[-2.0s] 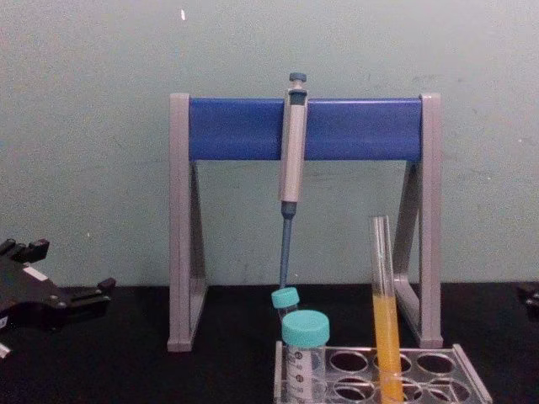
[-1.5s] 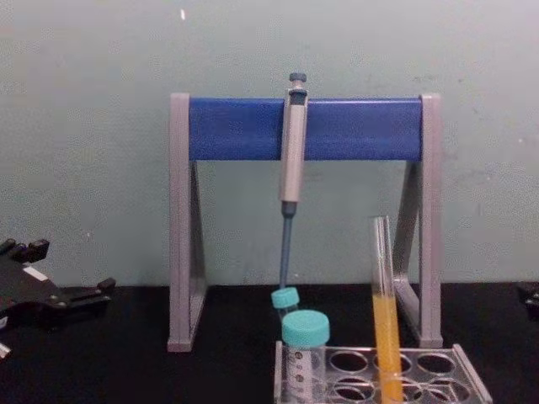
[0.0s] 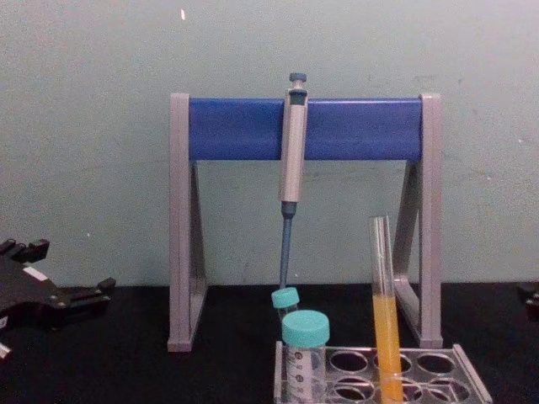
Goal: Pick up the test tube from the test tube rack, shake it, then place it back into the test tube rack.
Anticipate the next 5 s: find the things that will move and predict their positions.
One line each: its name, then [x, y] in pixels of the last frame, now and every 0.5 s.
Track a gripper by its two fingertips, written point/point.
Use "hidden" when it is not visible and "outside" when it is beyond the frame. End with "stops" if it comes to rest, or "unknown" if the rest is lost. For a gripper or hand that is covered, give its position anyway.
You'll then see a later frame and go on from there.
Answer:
robot's right gripper: [526, 290]/outside [526, 290]/outside [526, 290]/outside [524, 296]/outside [482, 305]/outside [415, 312]/[470, 290] [369, 317]/[422, 295] [352, 320]/[404, 297] [343, 316]/[395, 291] [346, 314]/[393, 292] [358, 308]/[383, 296]

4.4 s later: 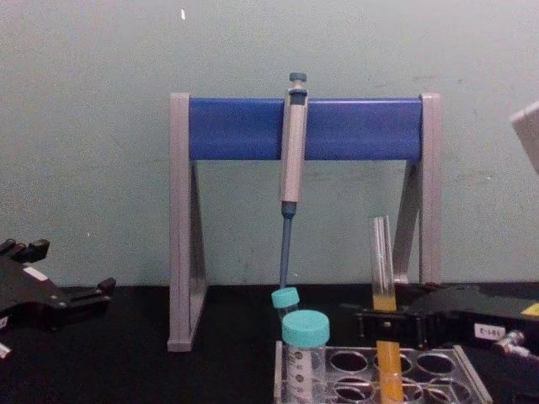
glass test tube with orange liquid: [387, 317] [387, 317] [387, 317] [386, 314] [398, 314] [407, 267] [416, 219] [409, 191] [414, 191] [419, 195] [414, 194]
robot's right gripper: [344, 315]/[396, 291] [356, 309]/[385, 296] [367, 305]/[379, 300] [366, 303]/[378, 297] [378, 303]/[391, 296] [389, 273]/[402, 267] [399, 210]/[413, 203] [391, 174]/[405, 169] [386, 176]/[399, 171] [418, 214]/[431, 208] [350, 203]/[364, 197]

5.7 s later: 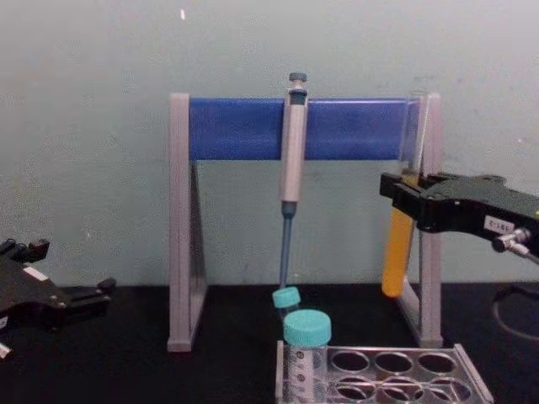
glass test tube with orange liquid: [406, 194] [416, 212] [427, 230] [408, 218] [383, 199] [394, 195] [396, 197] [431, 208] [388, 215] [372, 209] [391, 196]
robot's right gripper: [388, 182]/[403, 178] [387, 183]/[402, 178] [409, 211]/[423, 205] [357, 228]/[370, 220] [357, 186]/[370, 181] [376, 183]/[389, 179] [377, 184]/[390, 179] [411, 194]/[425, 189] [387, 222]/[401, 215] [341, 190]/[354, 185] [378, 185]/[391, 180]

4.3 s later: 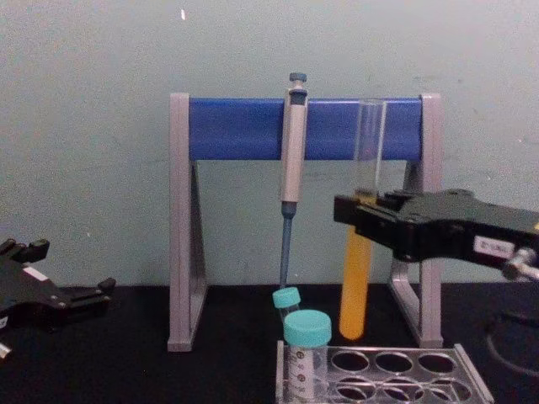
glass test tube with orange liquid: [362, 219] [387, 194] [398, 199] [397, 199] [397, 199] [397, 200] [397, 200] [400, 223] [400, 242] [403, 253] [401, 275]
robot's right gripper: [341, 206]/[355, 200] [368, 182]/[382, 178] [379, 186]/[392, 182] [380, 187]/[393, 183] [378, 187]/[392, 182] [378, 187]/[391, 182] [378, 188]/[391, 183] [380, 210]/[393, 204] [379, 229]/[392, 222] [383, 240]/[395, 233] [380, 262]/[392, 255]

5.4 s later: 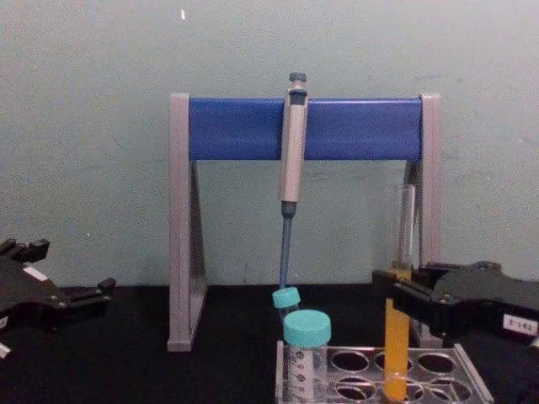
glass test tube with orange liquid: [400, 292] [400, 306] [398, 313] [394, 317] [389, 317] [383, 317] stops
robot's right gripper: [379, 279]/[391, 271] [380, 293]/[392, 286] [379, 303]/[391, 295] [377, 308]/[389, 301] [374, 310]/[391, 301] [361, 317]/[401, 294] [363, 319]/[413, 288] [464, 297]/[524, 273] [504, 351]/outside [489, 383]/outside [489, 381]/outside

